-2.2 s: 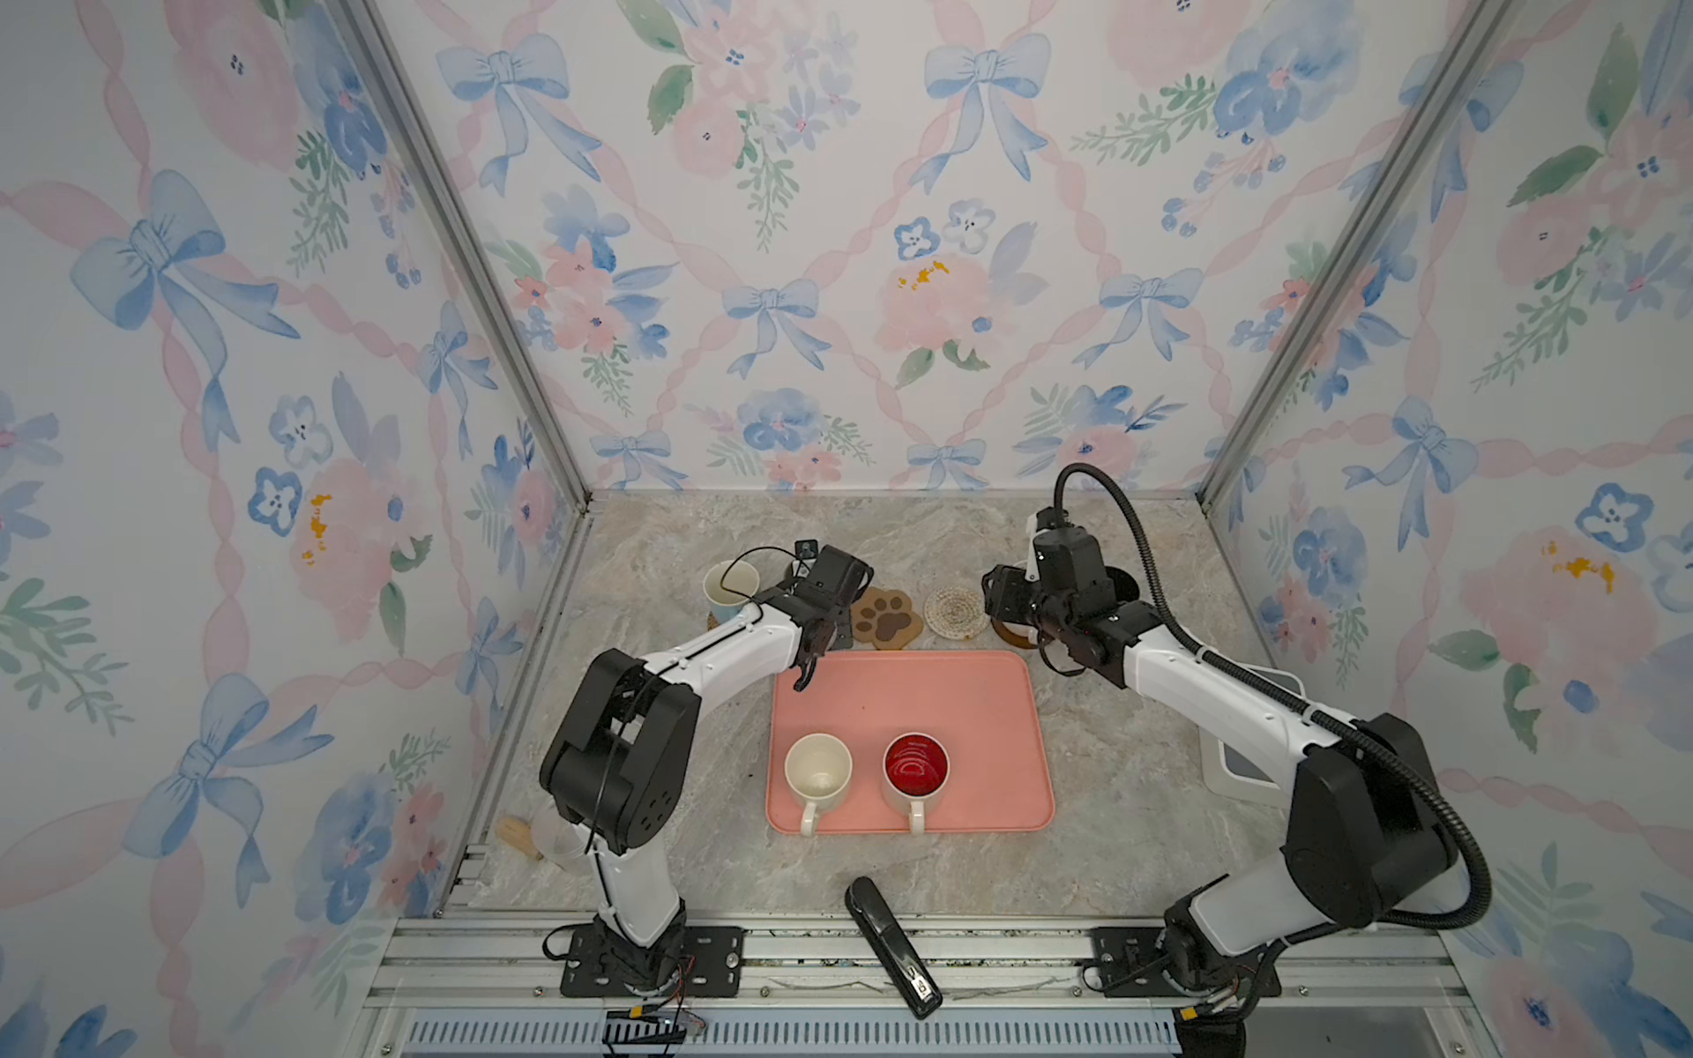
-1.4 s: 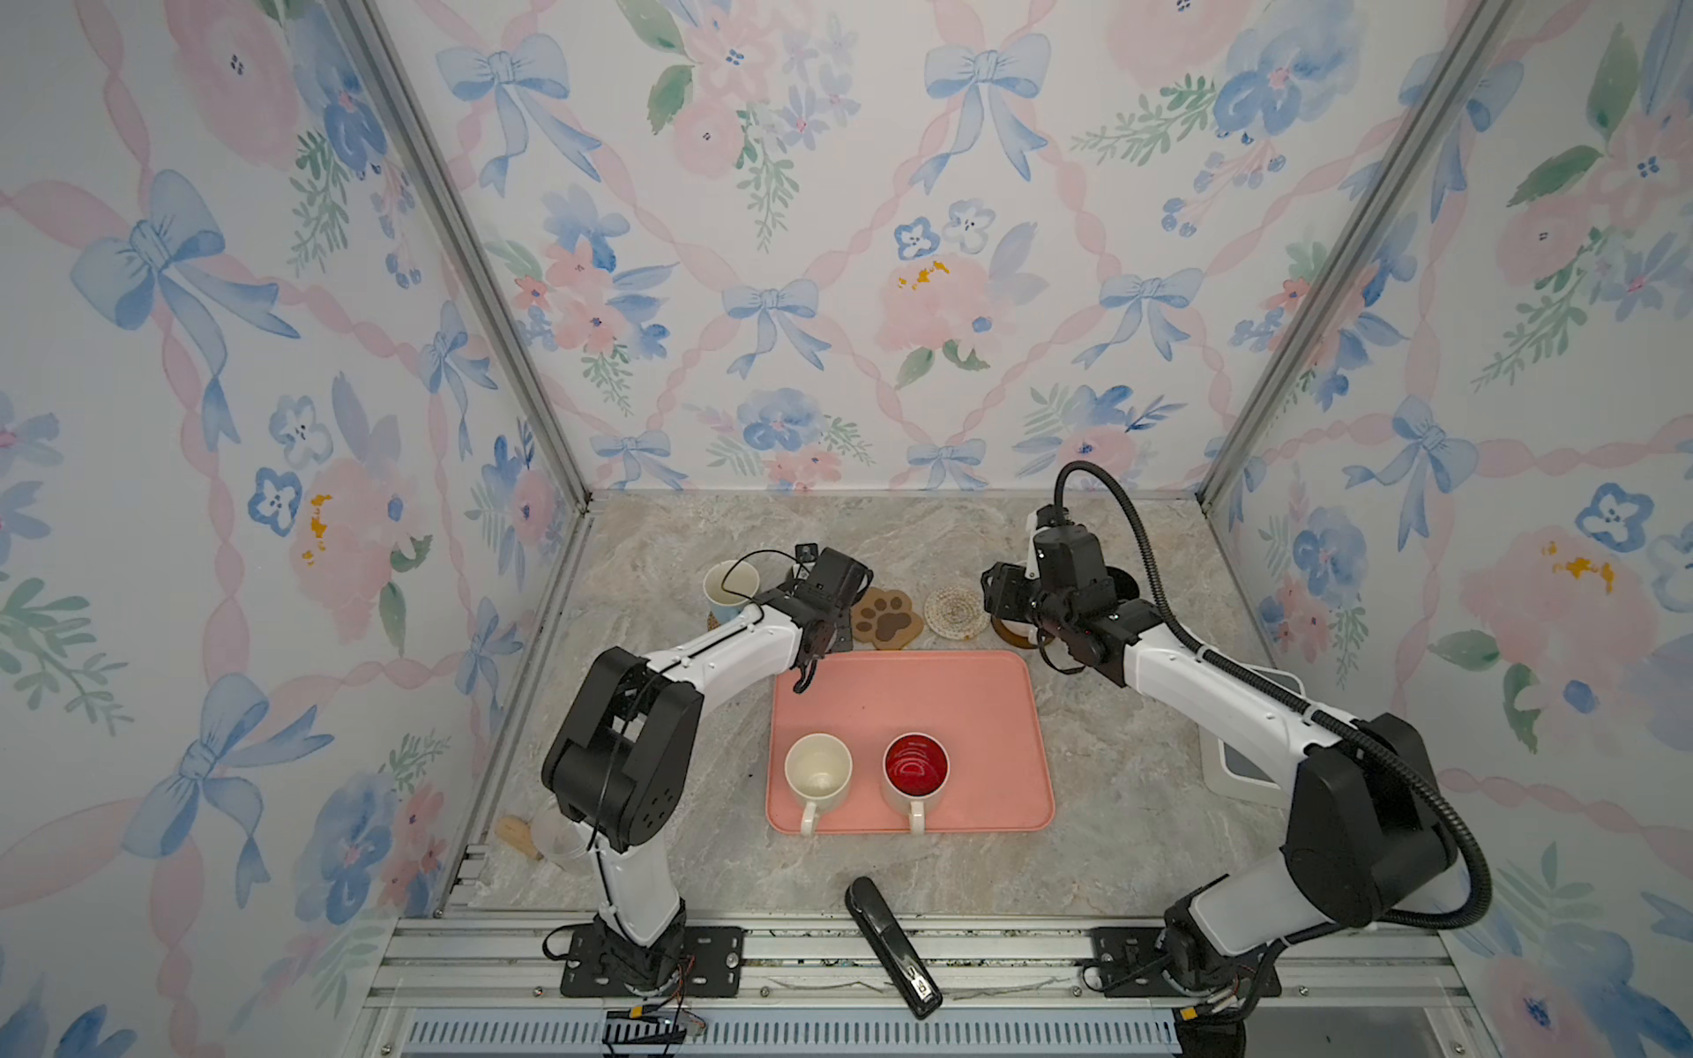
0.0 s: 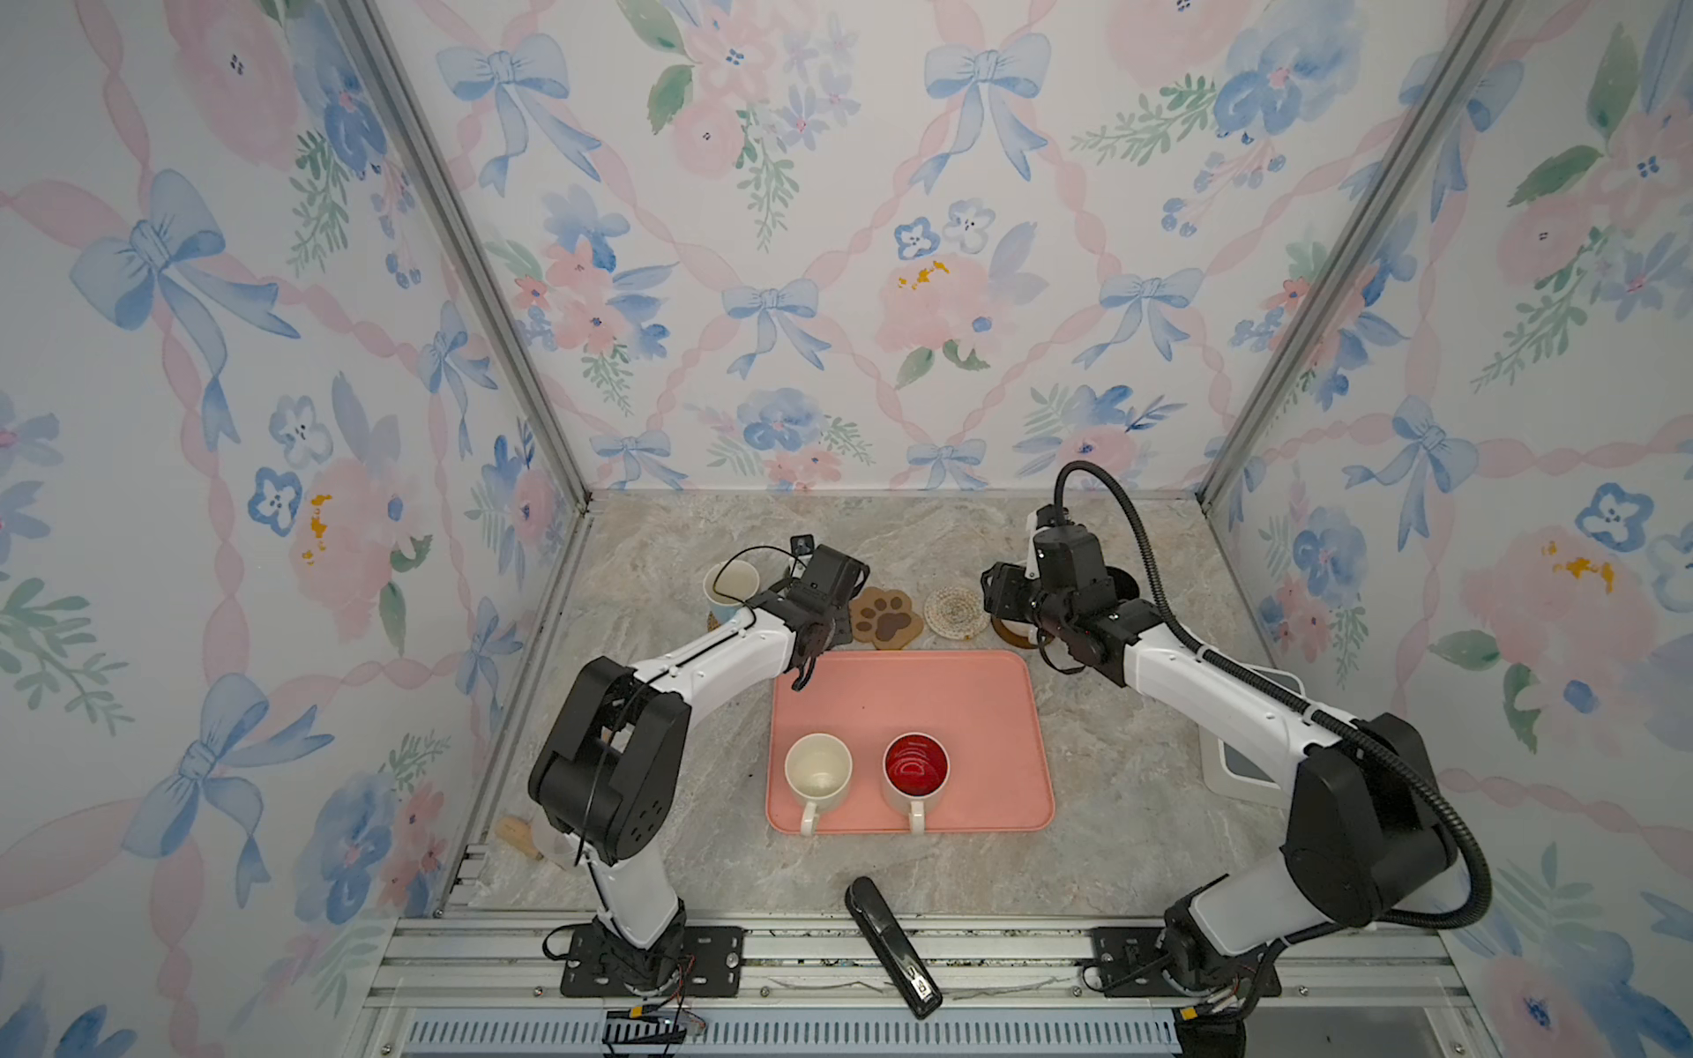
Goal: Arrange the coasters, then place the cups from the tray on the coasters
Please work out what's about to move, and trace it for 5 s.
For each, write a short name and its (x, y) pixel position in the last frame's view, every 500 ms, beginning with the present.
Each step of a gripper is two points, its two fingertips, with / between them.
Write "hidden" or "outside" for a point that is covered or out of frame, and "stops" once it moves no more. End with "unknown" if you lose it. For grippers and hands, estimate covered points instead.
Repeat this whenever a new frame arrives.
robot's right gripper: (983, 577)/(1016, 584) (960, 586)/(998, 587) (931, 692)/(979, 675) (925, 774)/(983, 758) (909, 807)/(966, 793) (894, 832)/(944, 819) (901, 825)/(943, 816) (915, 812)/(947, 806) (923, 813)/(946, 807) (928, 809)/(938, 806) (944, 794)/(953, 791)

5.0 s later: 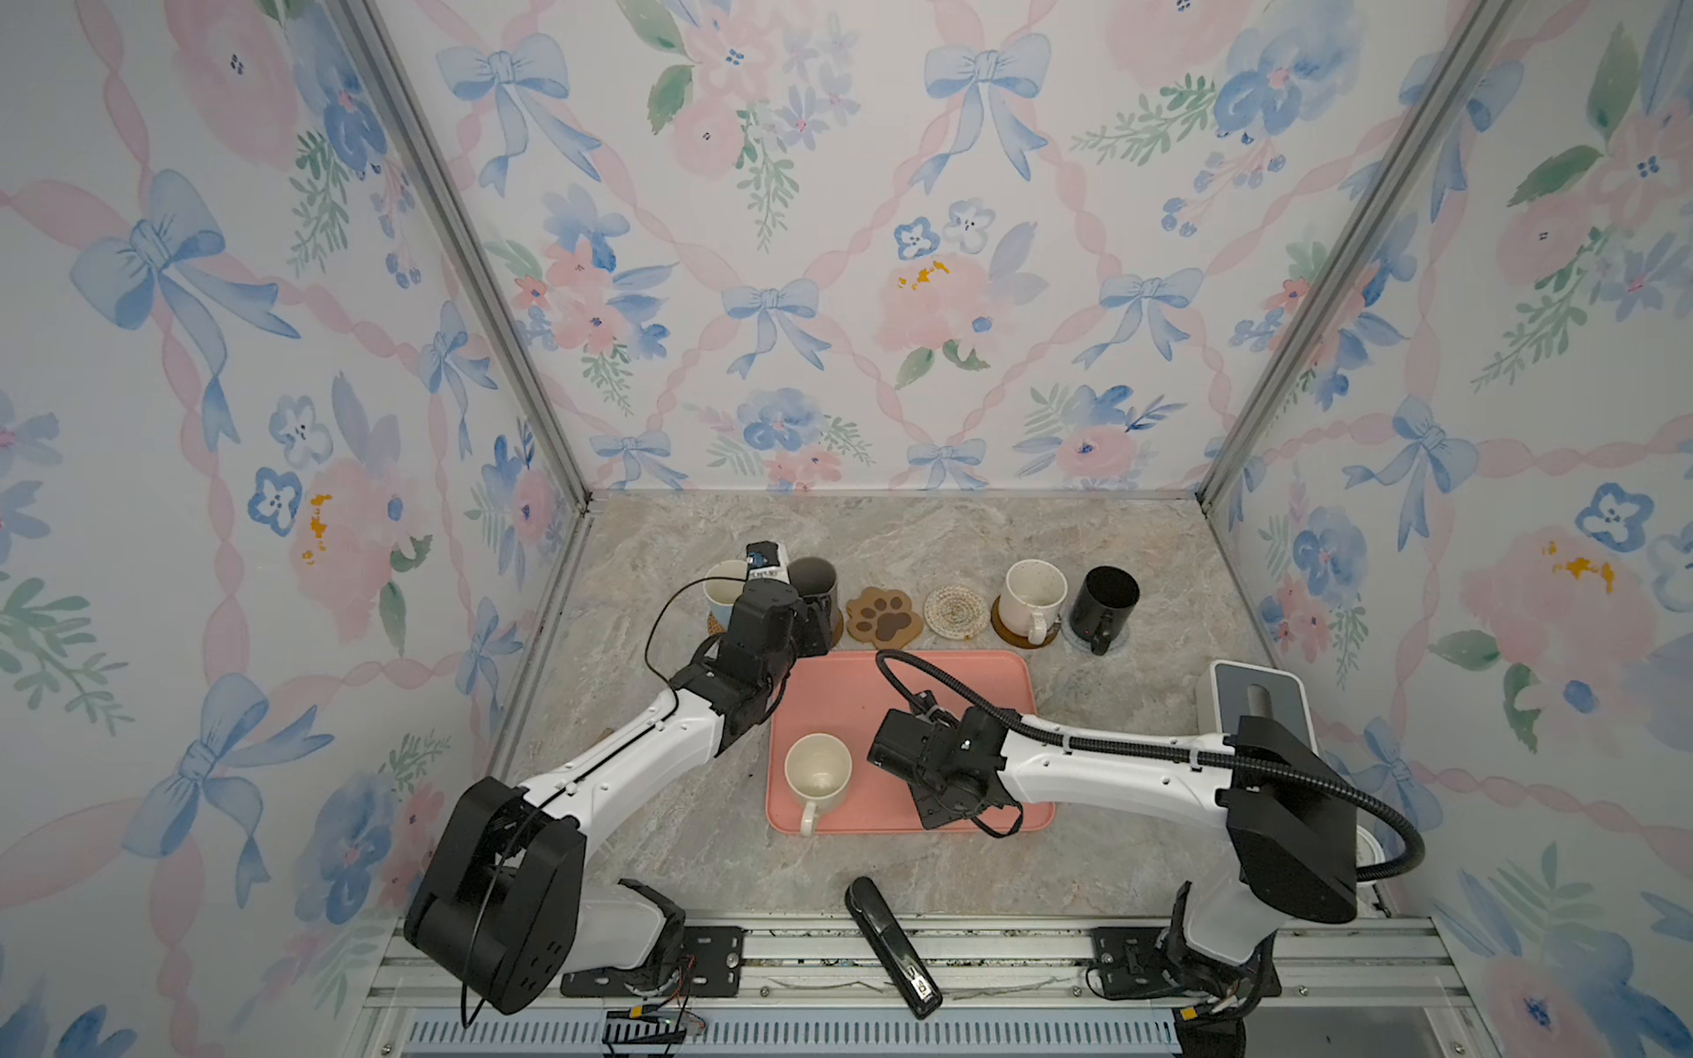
robot's right gripper: (945, 794)/(953, 790) (945, 717)/(954, 714) (938, 640)/(946, 638) (955, 621)/(963, 619) stops

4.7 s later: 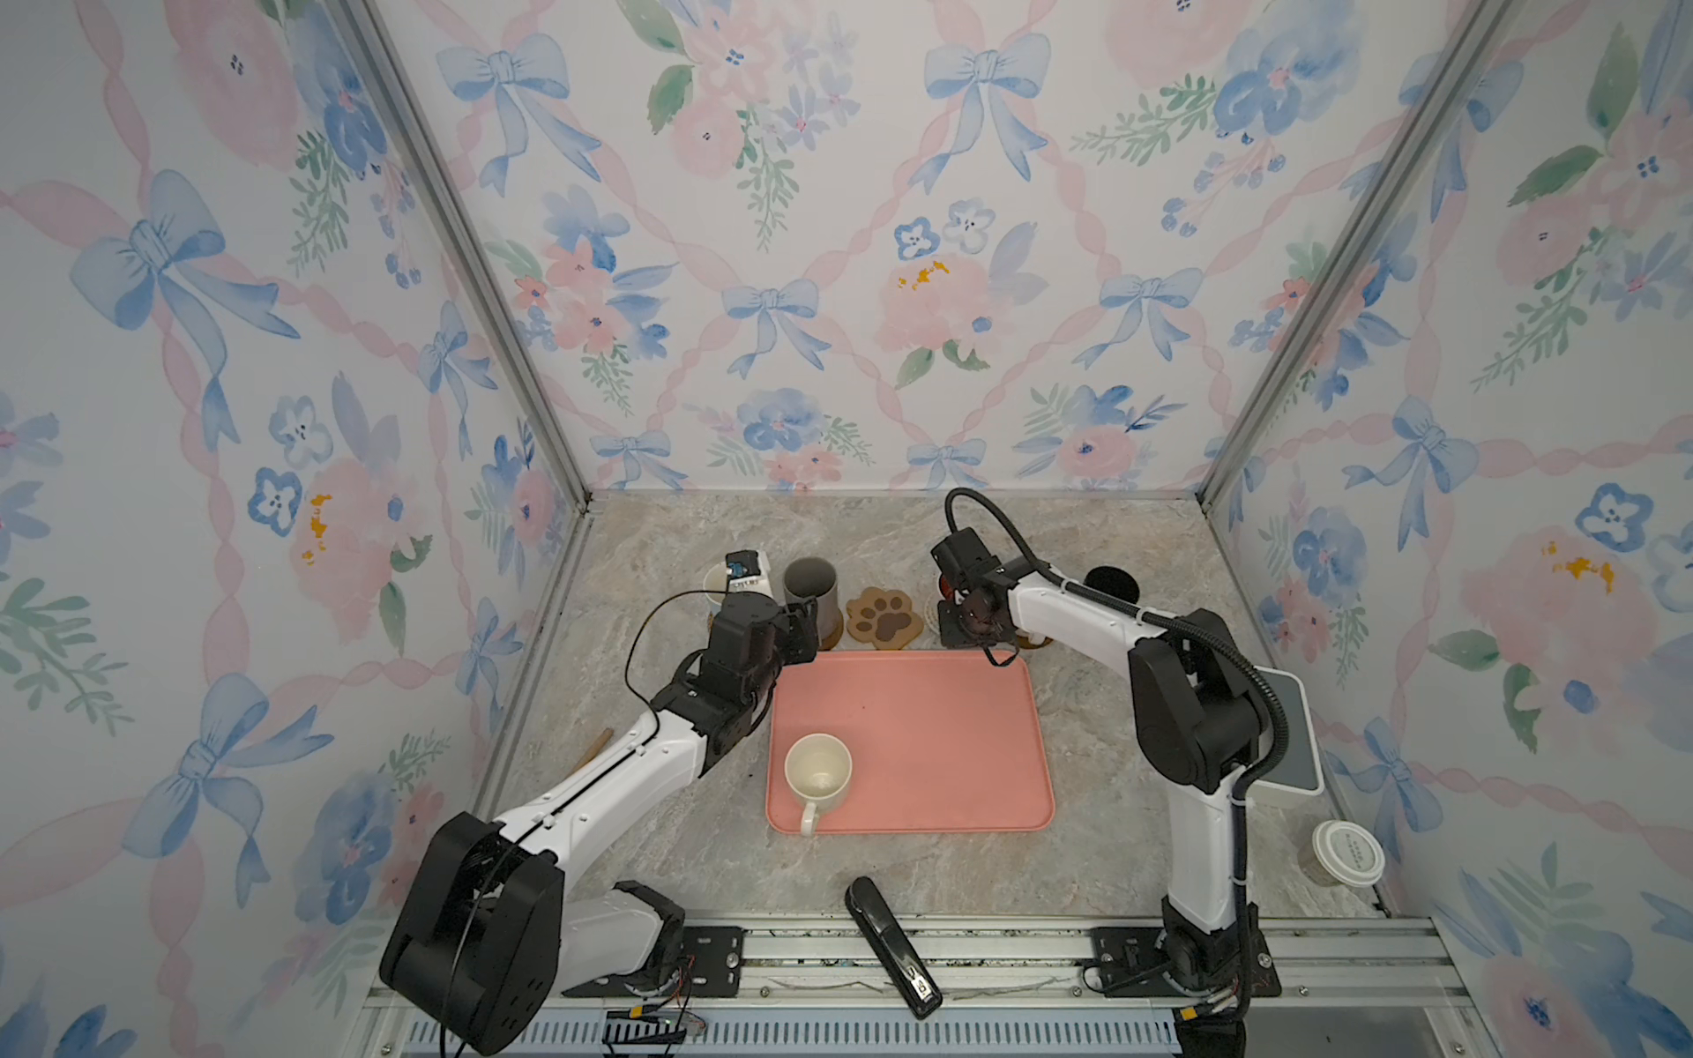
robot's left gripper: (780, 609)/(811, 603) (780, 609)/(811, 603) (781, 610)/(812, 604) (809, 631)/(839, 630) (819, 706)/(848, 706) (816, 753)/(843, 753) (804, 785)/(828, 785) (803, 799)/(825, 799) (800, 805)/(822, 805) stops
robot's right gripper: (960, 633)/(969, 632) (948, 630)/(976, 629) (953, 617)/(987, 616) (935, 561)/(972, 561) (929, 573)/(964, 574) (922, 574)/(956, 576) (913, 582)/(945, 583) (906, 587)/(937, 589) (900, 590)/(931, 591) (891, 591)/(921, 592) (888, 597)/(918, 597)

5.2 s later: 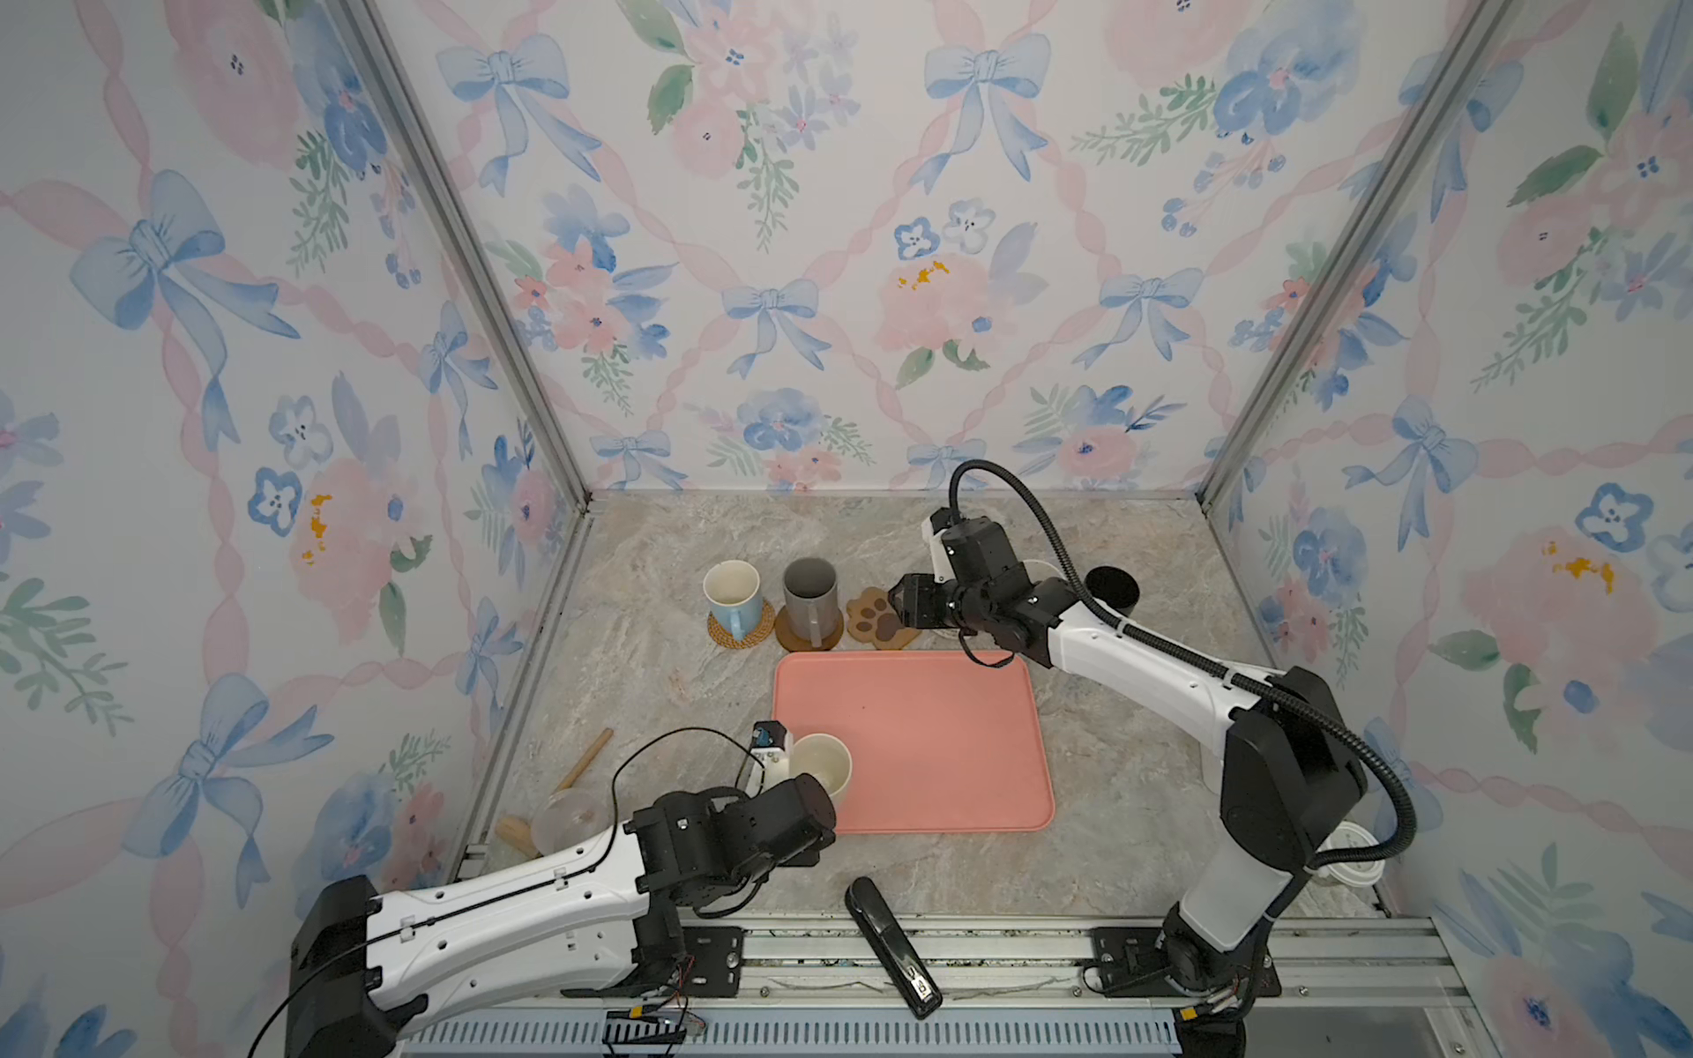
cream mug: (817, 772) (817, 772) (817, 772) (817, 770) (817, 764) (807, 762) (849, 701) (874, 633) (884, 600) stops
robot's left gripper: (791, 818)/(813, 817) (791, 815)/(817, 814) (795, 814)/(822, 813) (792, 815)/(821, 815) (794, 812)/(817, 811) (803, 811)/(806, 811) (844, 750)/(847, 750) (860, 661)/(864, 662) (877, 631)/(880, 631) (877, 619)/(880, 620) (882, 616)/(885, 617)
robot's right gripper: (887, 597)/(917, 597) (899, 584)/(932, 583) (914, 594)/(948, 594) (923, 591)/(957, 591) (929, 592)/(963, 593) (929, 595)/(962, 595) (935, 590)/(966, 590) (964, 575)/(997, 575) (972, 580)/(1005, 580) stops

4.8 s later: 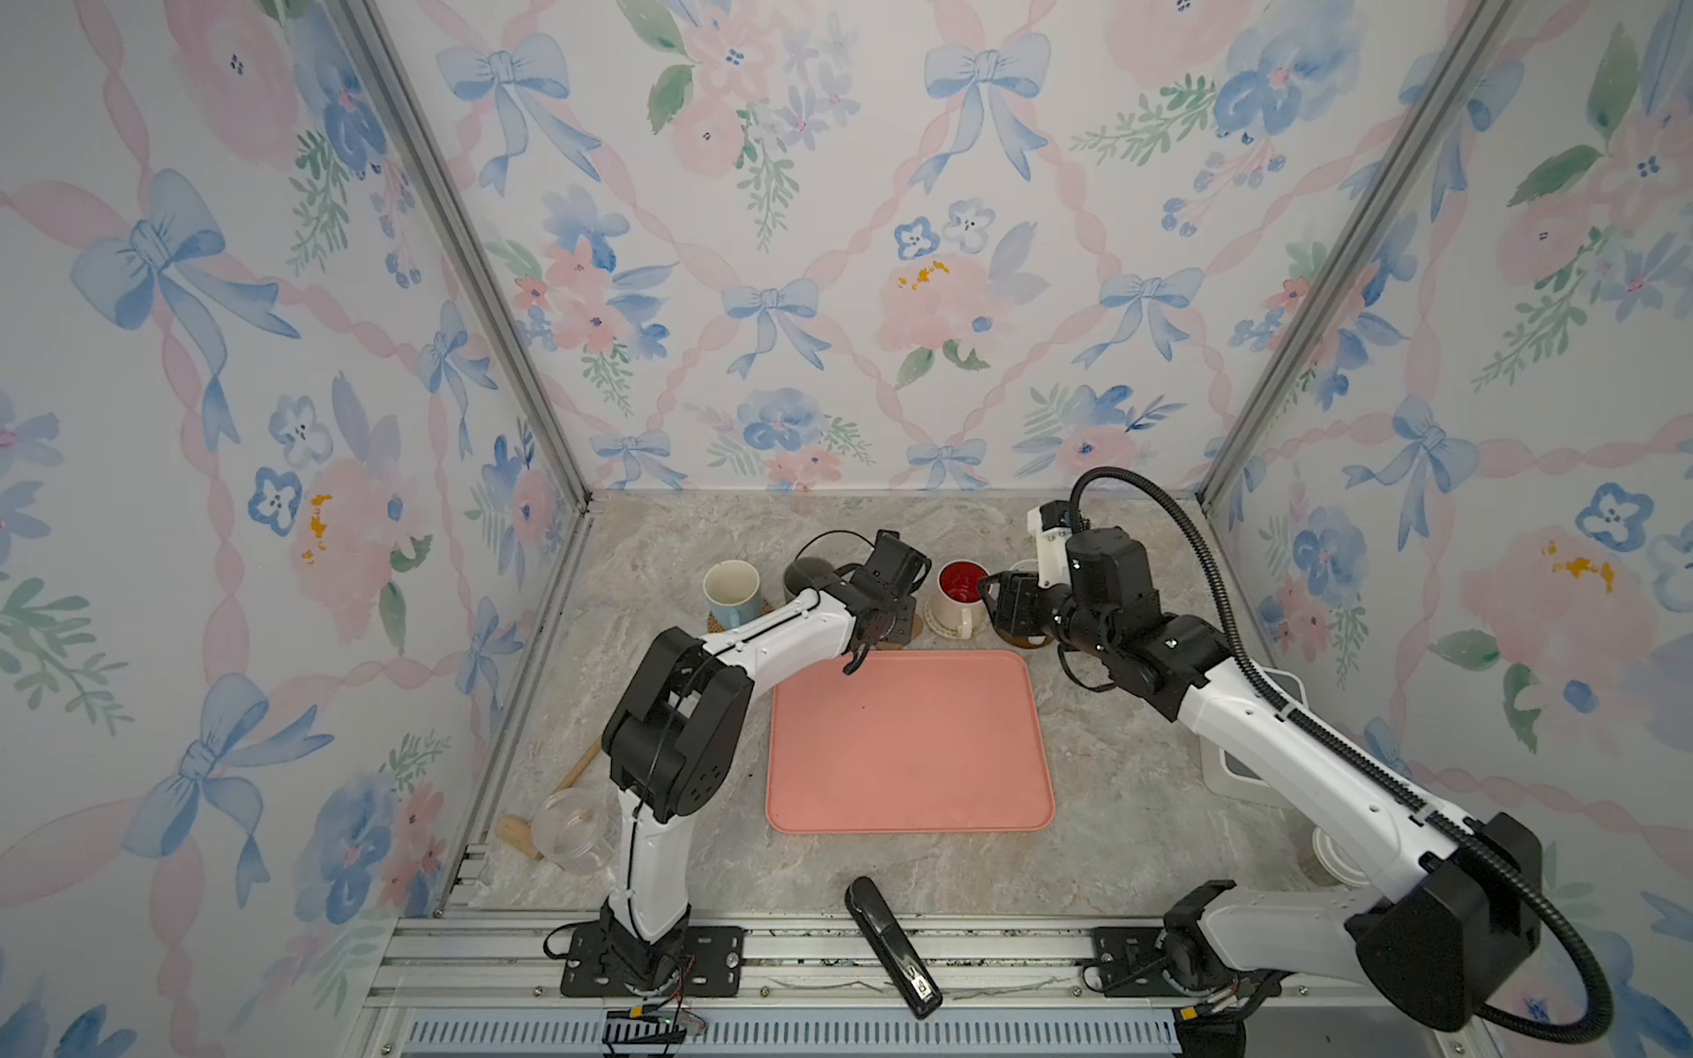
robot's left gripper: (884, 615)/(887, 615) (879, 619)/(882, 619) (876, 625)/(879, 626) (875, 627)/(878, 627) (866, 624)/(890, 627) (865, 603)/(893, 607) (830, 597)/(862, 600) (724, 625)/(790, 625) (654, 667)/(725, 655) (613, 689)/(680, 669) (619, 672)/(687, 657)
robot's right gripper: (979, 584)/(1013, 584) (979, 584)/(1013, 584) (979, 584)/(1014, 584) (977, 586)/(1013, 585) (978, 586)/(1013, 585) (977, 585)/(1015, 585) (982, 589)/(1033, 589) (1009, 591)/(1075, 593) (1076, 615)/(1150, 621) (1112, 649)/(1182, 657) (1102, 632)/(1170, 639)

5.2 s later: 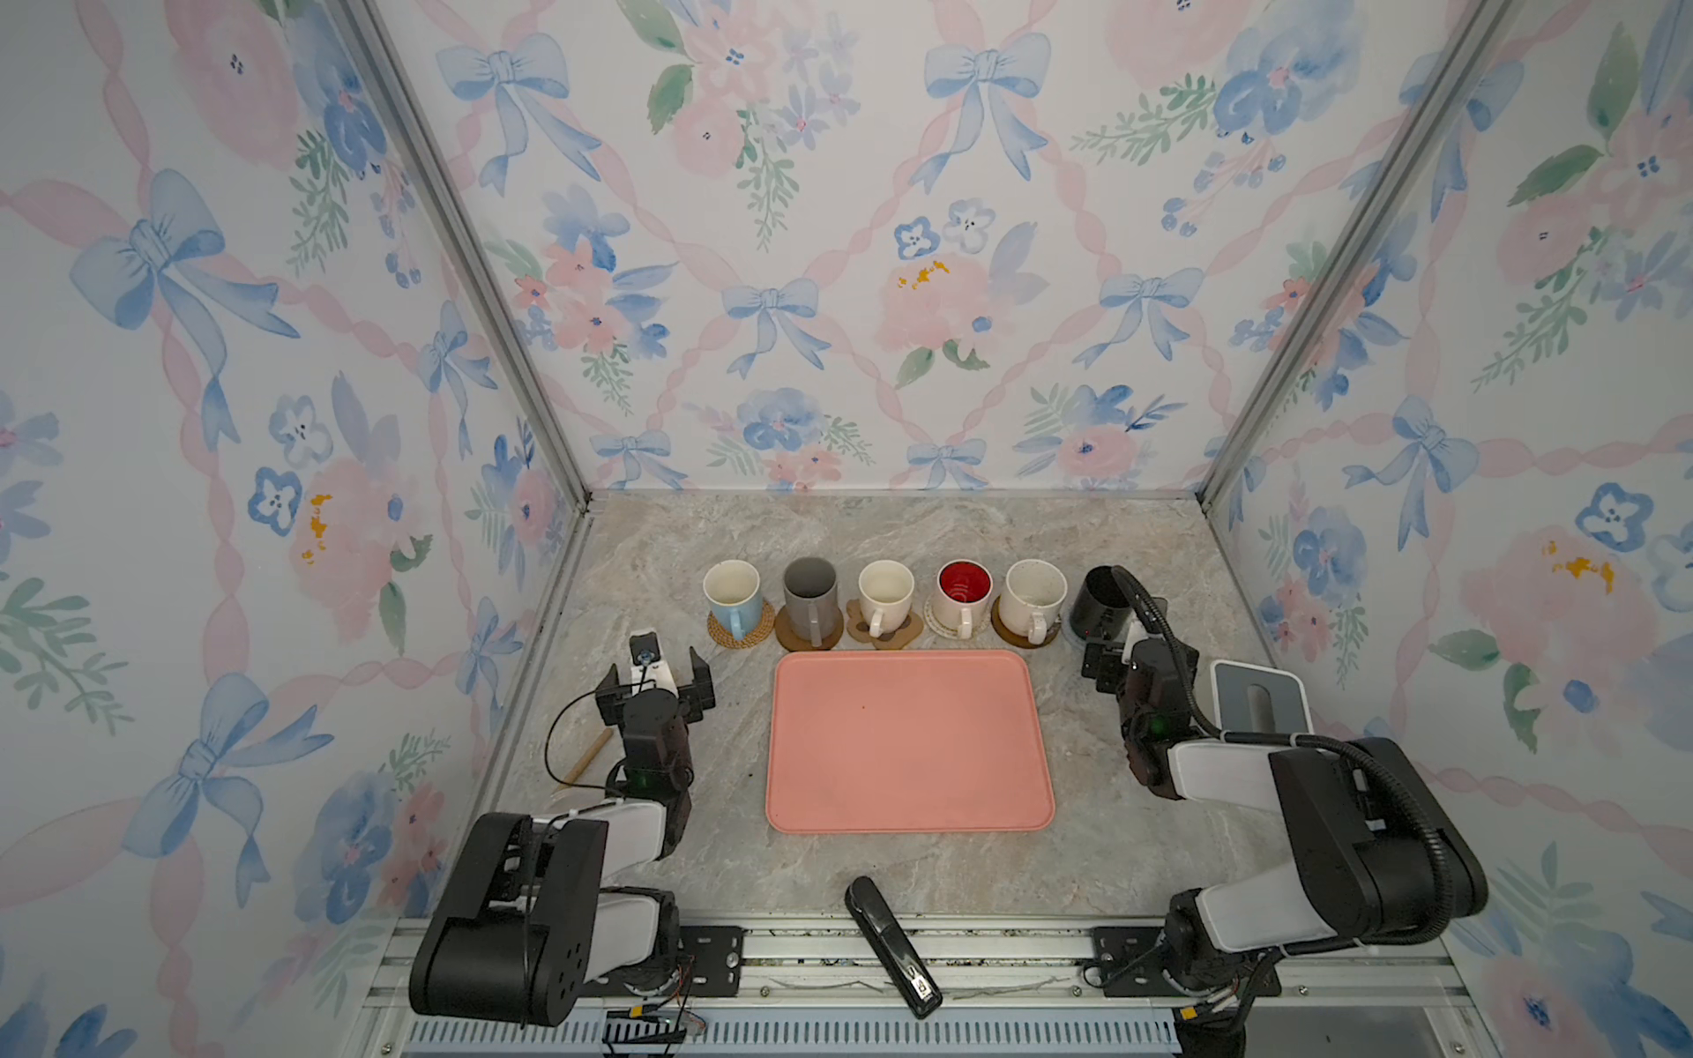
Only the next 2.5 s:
robot's left gripper: (621, 666)/(689, 653) (621, 655)/(690, 643) (633, 653)/(701, 646) (650, 658)/(716, 656) stops

